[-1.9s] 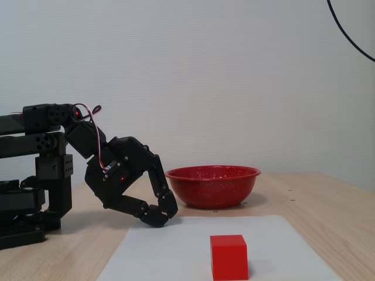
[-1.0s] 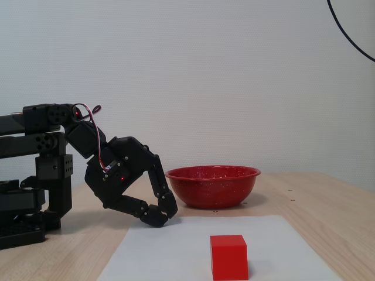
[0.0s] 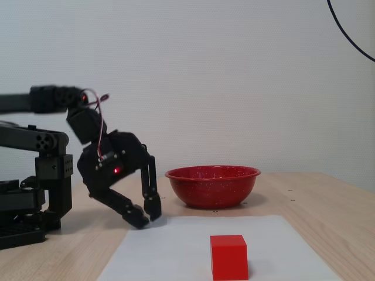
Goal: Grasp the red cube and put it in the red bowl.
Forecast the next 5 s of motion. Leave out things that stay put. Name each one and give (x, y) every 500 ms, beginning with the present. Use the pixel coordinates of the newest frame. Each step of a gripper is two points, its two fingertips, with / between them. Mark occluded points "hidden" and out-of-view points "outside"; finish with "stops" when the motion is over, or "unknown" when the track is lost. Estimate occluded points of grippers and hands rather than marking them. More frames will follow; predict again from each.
red cube: (229, 257) (229, 257) (229, 257) (229, 257) (229, 257) (229, 257) (229, 257) (229, 257) (229, 257) (230, 257) (226, 245)
black gripper: (146, 225)/(152, 221) (162, 190)/(169, 187) (172, 187)/(187, 184) (181, 184)/(204, 180) (165, 209)/(237, 198) (171, 239)/(264, 226) (176, 256)/(268, 246) (180, 265)/(267, 255) (189, 267)/(265, 258) (207, 265)/(254, 260) (207, 252)/(246, 249)

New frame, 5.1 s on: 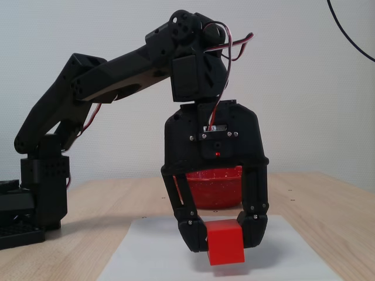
red cube: (224, 242) (233, 217) (251, 132) (245, 110) (218, 121) (212, 131) (209, 161) hidden hidden hidden hidden
black gripper: (206, 249)/(244, 246) (214, 223)/(252, 218) (235, 142)/(267, 127) (234, 120)/(256, 105) (209, 128)/(227, 116) (203, 138)/(222, 128) (199, 166)/(219, 159) (194, 170)/(221, 162) (209, 158)/(224, 152) (208, 153)/(218, 148) (201, 150)/(211, 146)

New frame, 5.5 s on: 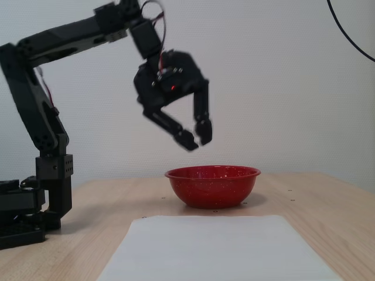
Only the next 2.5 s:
black gripper: (195, 148)/(203, 144) (191, 170)/(198, 164) (187, 191)/(193, 184) (182, 207)/(188, 200) (174, 215)/(180, 208) (167, 223)/(173, 217)

